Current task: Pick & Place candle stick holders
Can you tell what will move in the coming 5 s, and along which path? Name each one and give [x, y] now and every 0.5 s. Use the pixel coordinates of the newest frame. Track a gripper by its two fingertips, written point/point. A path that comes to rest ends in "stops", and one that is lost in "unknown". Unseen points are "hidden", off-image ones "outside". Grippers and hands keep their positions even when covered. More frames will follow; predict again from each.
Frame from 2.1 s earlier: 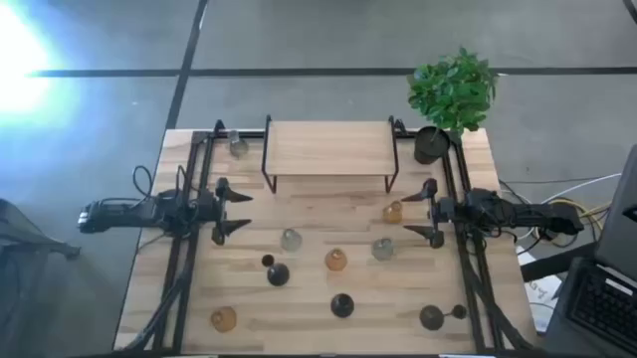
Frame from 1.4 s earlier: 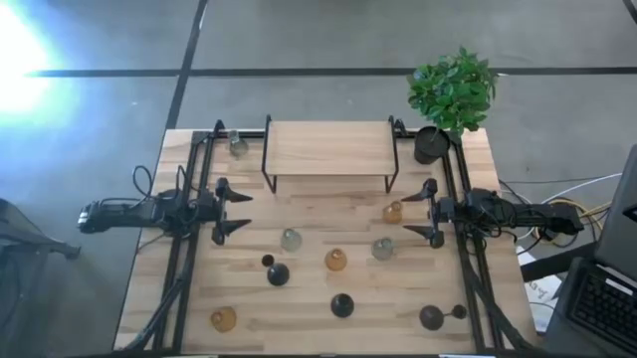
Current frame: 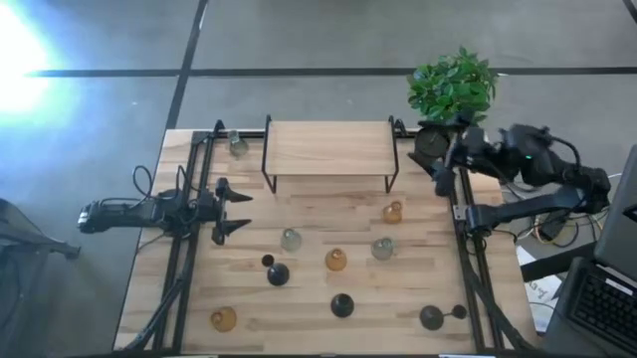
robot's right gripper: [408, 152]/[417, 124] [401, 162]/[410, 136] [377, 178]/[389, 161] [399, 207]/[415, 199] [402, 213]/[419, 207] [392, 224]/[406, 215] [390, 221]/[405, 212] [388, 217]/[403, 207] [386, 212]/[401, 203] [386, 211]/[397, 204] [388, 209]/[395, 205]

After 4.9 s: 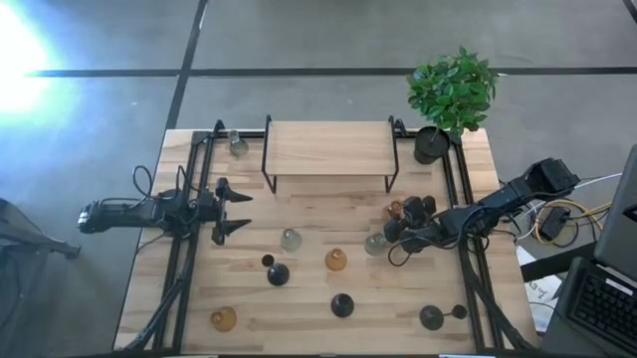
amber glass candle holder: [393, 213] [393, 211] [390, 209] [381, 197] [379, 160] [371, 142] [369, 141] [369, 141] [370, 137] [375, 129] [373, 127]
robot's right gripper: [388, 209]/[396, 205] [390, 206]/[395, 203] [386, 204]/[391, 201] [378, 191]/[383, 186] [376, 155]/[381, 151] [363, 138]/[368, 134] [366, 136]/[372, 132] [366, 135]/[371, 132] [365, 133]/[371, 130] [372, 125]/[378, 122] [368, 125]/[373, 122]

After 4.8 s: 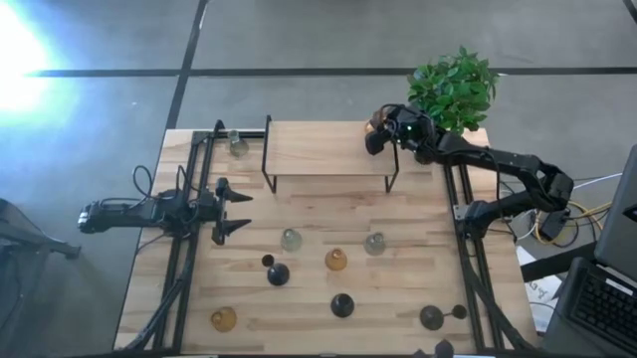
robot's right gripper: [372, 122]/[377, 118] [366, 125]/[372, 122] [369, 124]/[375, 121] [369, 125]/[379, 119] [368, 123]/[380, 116] [373, 127]/[388, 118] [380, 151]/[390, 141] [396, 207]/[403, 197] [396, 244]/[403, 234] [384, 248]/[390, 237] [375, 245]/[380, 233]

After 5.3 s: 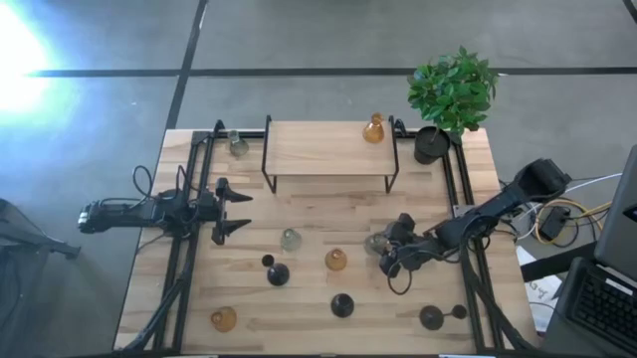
grey glass candle holder: [375, 244] [374, 244] [374, 242] [373, 241] [369, 238] [363, 232] [355, 216] [352, 192] [356, 169] [360, 146] [361, 146]
robot's right gripper: [371, 247]/[376, 235] [368, 239]/[371, 233] [367, 236]/[371, 230] [366, 236]/[369, 230] [362, 236]/[366, 230] [357, 228]/[361, 223] [347, 213]/[351, 207] [345, 188]/[349, 182] [348, 154]/[353, 149] [355, 143]/[360, 138] [354, 145]/[359, 140]

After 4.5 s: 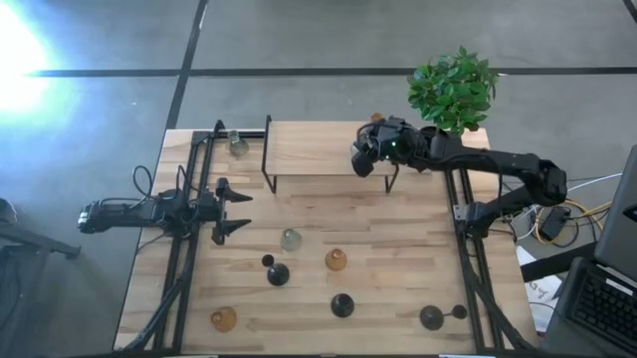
robot's right gripper: [355, 143]/[360, 138] [354, 145]/[359, 140] [358, 139]/[363, 135] [358, 137]/[363, 133] [356, 138]/[365, 131] [355, 135]/[363, 128] [353, 117]/[362, 107] [376, 160]/[379, 147] [386, 211]/[388, 204] [389, 240]/[390, 237] [377, 258]/[378, 254]

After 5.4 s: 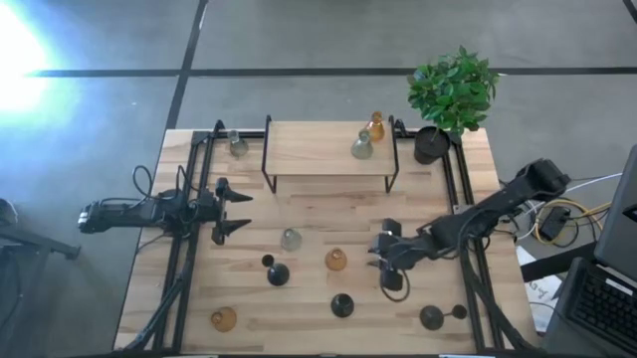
amber glass candle holder: [336, 260] [336, 260] [334, 260] [331, 260] [336, 247] [347, 225] [357, 204] [374, 169] [380, 161] stops
robot's right gripper: [367, 264]/[368, 253] [352, 268]/[351, 254] [336, 270]/[336, 255] [329, 262]/[329, 248] [321, 267]/[321, 253] [323, 263]/[323, 254] [348, 200]/[352, 192] [360, 167]/[365, 160] [367, 156]/[372, 150] stops

